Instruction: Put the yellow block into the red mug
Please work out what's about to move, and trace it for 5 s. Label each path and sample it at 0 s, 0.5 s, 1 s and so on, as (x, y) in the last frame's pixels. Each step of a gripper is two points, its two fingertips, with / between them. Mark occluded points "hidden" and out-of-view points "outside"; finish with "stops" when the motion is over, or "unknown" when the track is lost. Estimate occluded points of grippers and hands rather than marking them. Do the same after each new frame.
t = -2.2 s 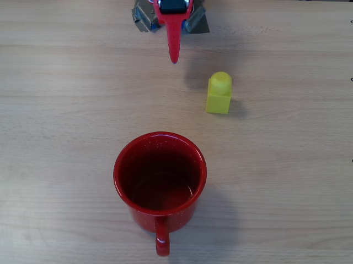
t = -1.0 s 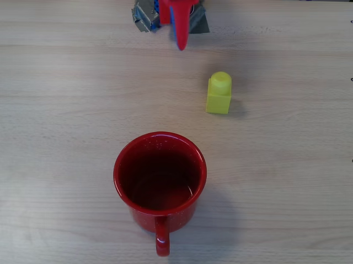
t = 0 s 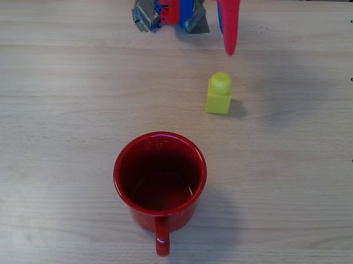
yellow block: (219, 94) (219, 94) (219, 94) (219, 94) (219, 90) (218, 85) (219, 73) (211, 48) (195, 59) (179, 121) (158, 155)
red and blue gripper: (230, 54)/(223, 33) (227, 80)/(221, 48) (226, 101)/(222, 65) (224, 115)/(221, 78) (222, 111)/(219, 81) (219, 105)/(218, 82) (220, 93)/(218, 76) (213, 71)/(210, 56) (196, 85)/(194, 71) (179, 148)/(179, 129) (156, 182)/(160, 160)

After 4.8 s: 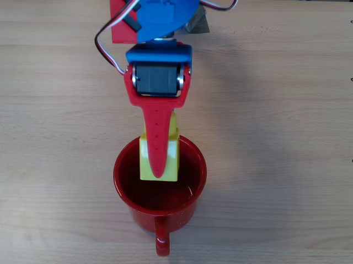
yellow block: (159, 150) (158, 161) (164, 175) (171, 193) (167, 190) stops
red and blue gripper: (158, 177)/(161, 156) (157, 186)/(160, 165) (156, 198)/(162, 169) (152, 210)/(163, 169) (154, 185)/(162, 163) (157, 125)/(160, 123) (154, 59)/(156, 62) (154, 30)/(156, 34) (161, 37)/(162, 39) (169, 54)/(169, 55) (171, 59)/(171, 60)

